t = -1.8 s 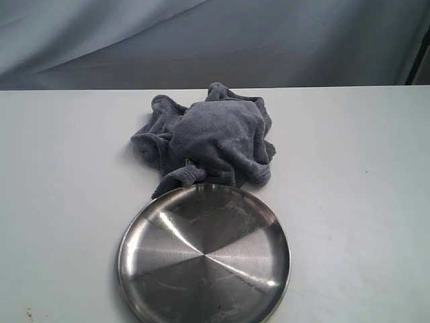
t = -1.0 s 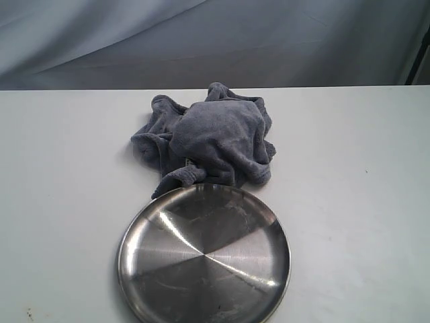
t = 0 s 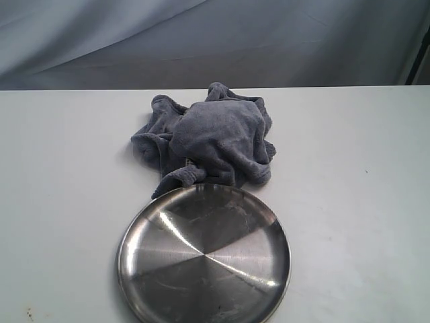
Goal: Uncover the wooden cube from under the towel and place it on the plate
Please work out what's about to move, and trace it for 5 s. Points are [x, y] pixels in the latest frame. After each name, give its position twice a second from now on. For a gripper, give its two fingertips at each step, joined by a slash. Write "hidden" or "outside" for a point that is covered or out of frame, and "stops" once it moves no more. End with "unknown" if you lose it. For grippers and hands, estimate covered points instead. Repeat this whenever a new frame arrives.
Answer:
robot's right gripper: outside outside outside [428, 84]/[428, 84] [338, 94]/[338, 94] [296, 127]/[296, 127] [275, 160]/[277, 160] [260, 155]/[286, 163] [259, 155]/[285, 163] [249, 172]/[272, 184] [258, 180]/[264, 183]

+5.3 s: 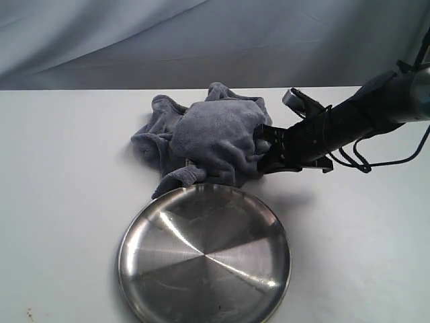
grey towel: [206, 140] [205, 139] [202, 143] stops
robot's right gripper: [259, 170]/[261, 170] [261, 121]/[263, 122] [237, 87]/[239, 88] [196, 81]/[197, 81] [150, 84]/[152, 85] [143, 123]/[152, 122] [114, 125]/[155, 119] [114, 139]/[154, 127] [178, 131]/[218, 124] [215, 138]/[251, 127] [248, 144]/[283, 126]

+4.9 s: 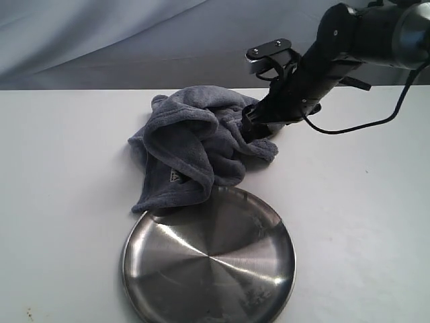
grey towel: [200, 143] [198, 143] [196, 143] [196, 143] [189, 139] [183, 135] [169, 138] [154, 143] [141, 148] [123, 153] [118, 168]
wooden cube: hidden hidden hidden hidden hidden hidden hidden [207, 139] [222, 141] stops
robot's right gripper: [243, 139]/[279, 122] [248, 157]/[282, 141] [253, 156]/[274, 146] [262, 146]/[264, 145] [258, 96]/[261, 95] [200, 76]/[203, 74] [163, 78]/[166, 76] [130, 90]/[133, 88] [106, 97]/[110, 94] [70, 96]/[73, 94] [62, 164]/[77, 152]

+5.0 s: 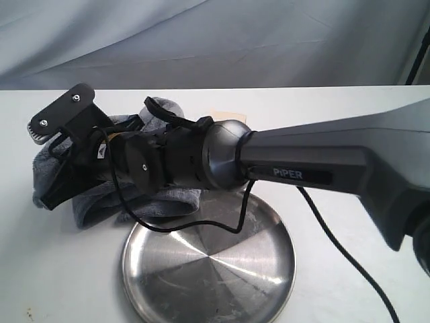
grey towel: [118, 168] [107, 172] [106, 174] [106, 174] [98, 172] [98, 167] stops
robot's right gripper: [62, 164]/[77, 152] [46, 169]/[89, 143] [179, 177]/[183, 175] [171, 203]/[203, 184] [171, 192]/[172, 191] [124, 147]/[125, 147] [116, 171]/[146, 163] [98, 149]/[146, 134] [144, 120]/[188, 99] [207, 118]/[252, 115] [192, 110]/[243, 114]

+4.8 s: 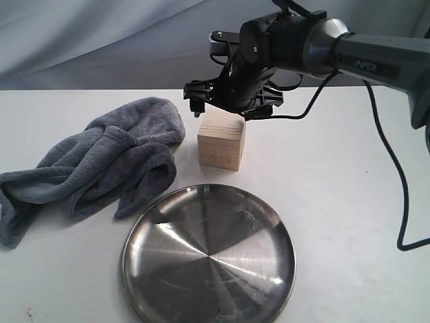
wooden cube: [222, 141] [222, 141] [225, 140] [227, 140] [227, 140] [227, 140] [227, 140] [227, 140] [229, 140] [231, 140] [232, 133]
robot's right gripper: [197, 114]/[243, 117] [195, 110]/[246, 112] [188, 107]/[237, 112] [187, 104]/[237, 105] [201, 110]/[251, 103] [200, 131]/[249, 125] [203, 145]/[251, 139] [204, 156]/[252, 149] [208, 155]/[247, 150] [208, 156]/[248, 150] [213, 154]/[251, 143]

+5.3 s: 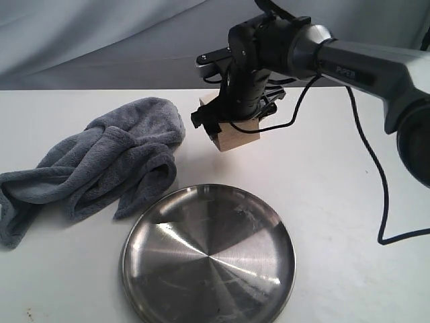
wooden cube: [230, 120] [210, 106] [205, 97] [186, 91] [167, 100] [201, 119] [231, 157] [259, 200] [271, 236] [225, 243] [200, 246]
robot's right gripper: [212, 137]/[249, 124] [193, 124]/[230, 110] [189, 124]/[224, 104] [150, 122]/[186, 95] [152, 131]/[189, 101] [177, 149]/[219, 116] [215, 195]/[255, 154] [257, 264]/[296, 214] [259, 267]/[298, 220] [218, 288]/[253, 243] [195, 276]/[229, 236]

